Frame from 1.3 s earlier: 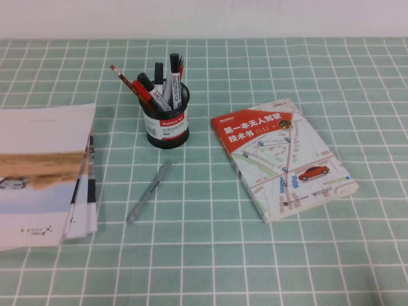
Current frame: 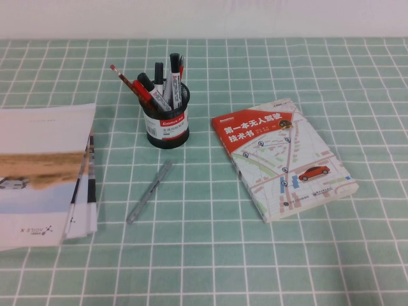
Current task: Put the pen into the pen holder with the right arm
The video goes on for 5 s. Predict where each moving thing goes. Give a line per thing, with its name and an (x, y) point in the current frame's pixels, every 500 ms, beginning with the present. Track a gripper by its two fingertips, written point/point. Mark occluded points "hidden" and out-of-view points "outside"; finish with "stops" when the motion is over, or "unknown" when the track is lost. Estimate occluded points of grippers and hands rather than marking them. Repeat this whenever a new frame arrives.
grey pen: (150, 192) (150, 192) (150, 192) (150, 192) (150, 192) (150, 192) (154, 192) (158, 193) (161, 197) (163, 165) (161, 82)
robot's right gripper: outside outside (378, 202)/(378, 202) (239, 192)/(239, 192) (148, 183)/(168, 181) (140, 181)/(164, 179) (151, 190)/(168, 187) (151, 197)/(165, 193) (158, 197)/(161, 195) (179, 182)/(183, 180) (155, 69)/(158, 68)

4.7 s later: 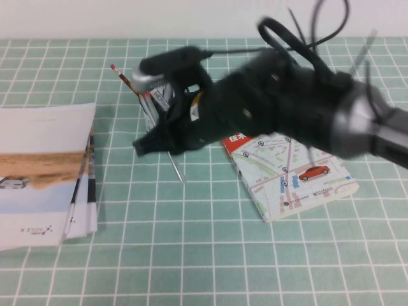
grey pen: (163, 141) (159, 43) (166, 69) (172, 94) (180, 103) stops
robot's right gripper: (162, 136)/(166, 135) (159, 53)/(163, 52) (159, 69)/(162, 68) (155, 80)/(170, 75) (167, 89)/(176, 86) (227, 91)/(227, 90) (271, 159)/(271, 159) (362, 182)/(362, 181) outside outside outside

